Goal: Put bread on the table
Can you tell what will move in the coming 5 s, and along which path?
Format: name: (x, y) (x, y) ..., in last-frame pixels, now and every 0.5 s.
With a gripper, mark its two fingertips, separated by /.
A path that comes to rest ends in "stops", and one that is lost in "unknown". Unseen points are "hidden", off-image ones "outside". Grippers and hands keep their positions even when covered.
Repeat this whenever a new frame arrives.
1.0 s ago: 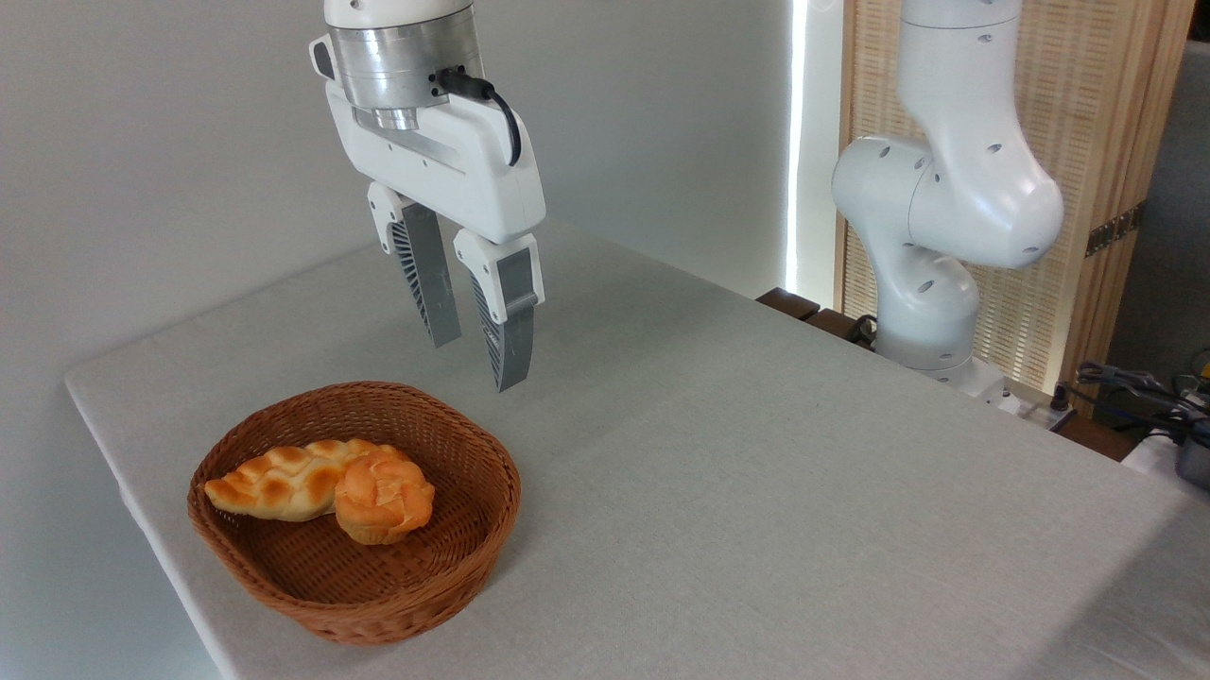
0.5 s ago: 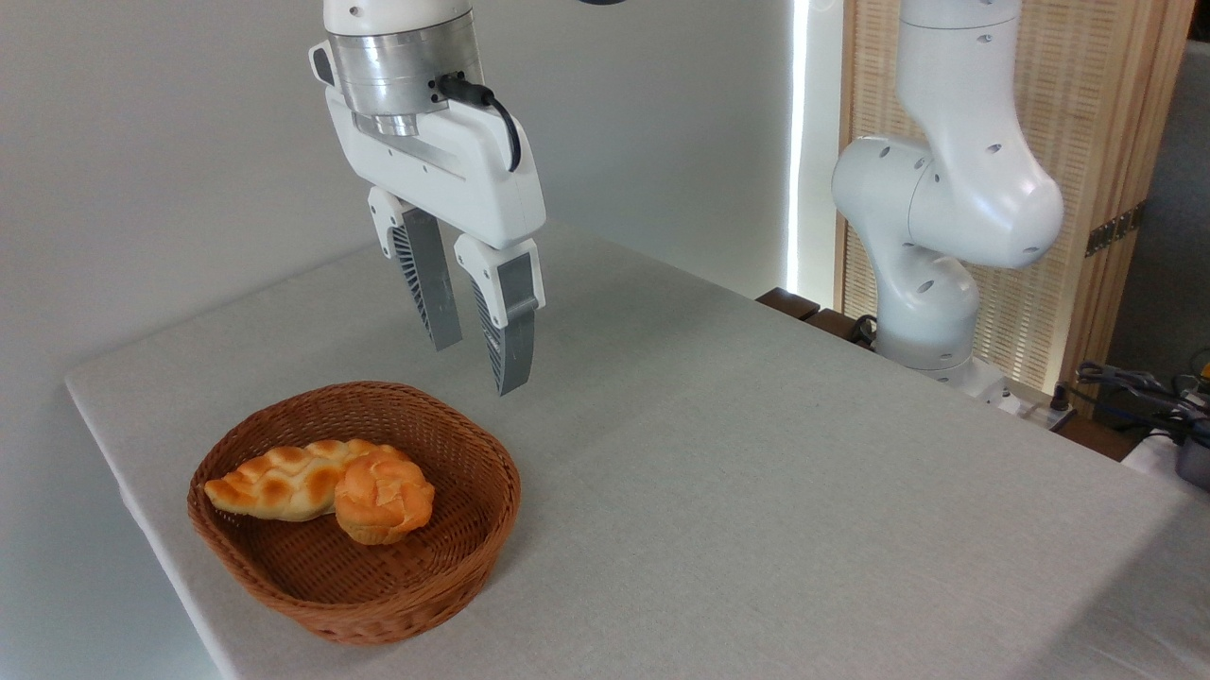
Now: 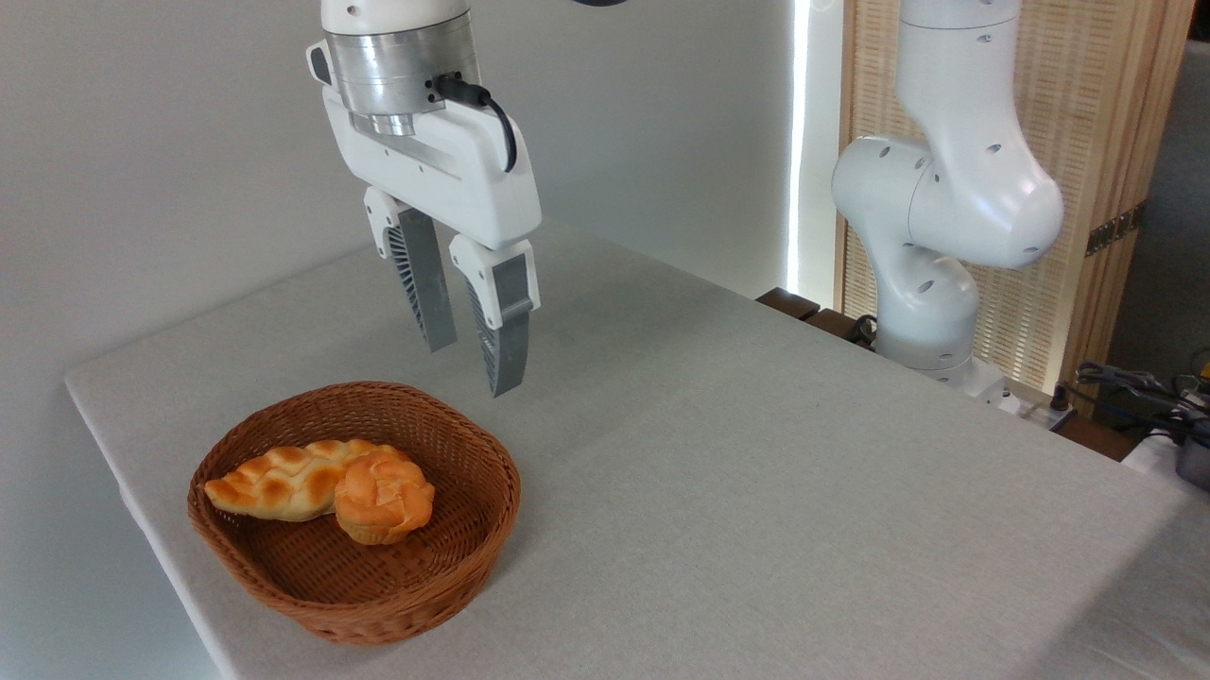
round orange bread bun: (384, 495) (384, 495) (383, 501) (382, 506) (387, 513) (388, 514) (383, 507) (449, 453) (556, 428) (617, 441) (638, 461)
robot gripper: (442, 346)/(505, 391) (361, 393)/(406, 444) (371, 429)/(400, 483) (382, 465)/(393, 521) (390, 482)/(393, 540) (389, 502)/(391, 538) (385, 498)/(385, 524) (447, 441)/(456, 461) (549, 419)/(563, 435) (595, 419)/(615, 443) (594, 411)/(623, 452)

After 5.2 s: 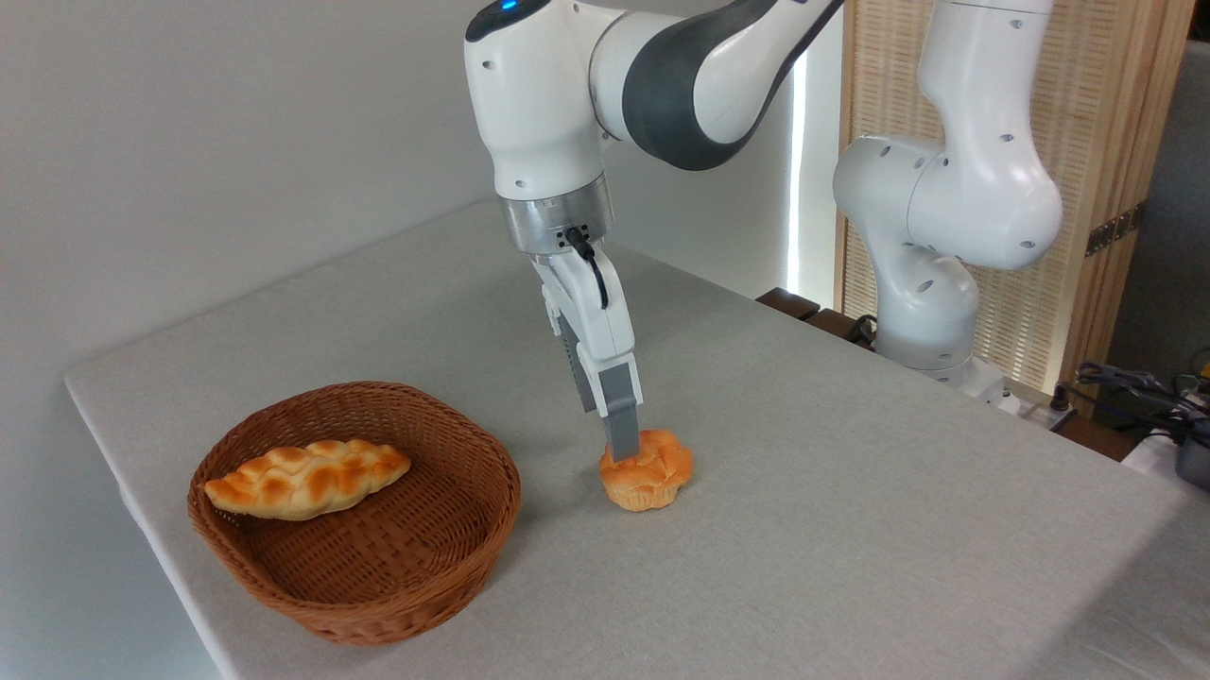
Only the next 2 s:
robot gripper: (594, 408)/(626, 455) (535, 355)/(579, 400) (423, 314)/(482, 359) (418, 308)/(484, 351) (426, 313)/(495, 357)

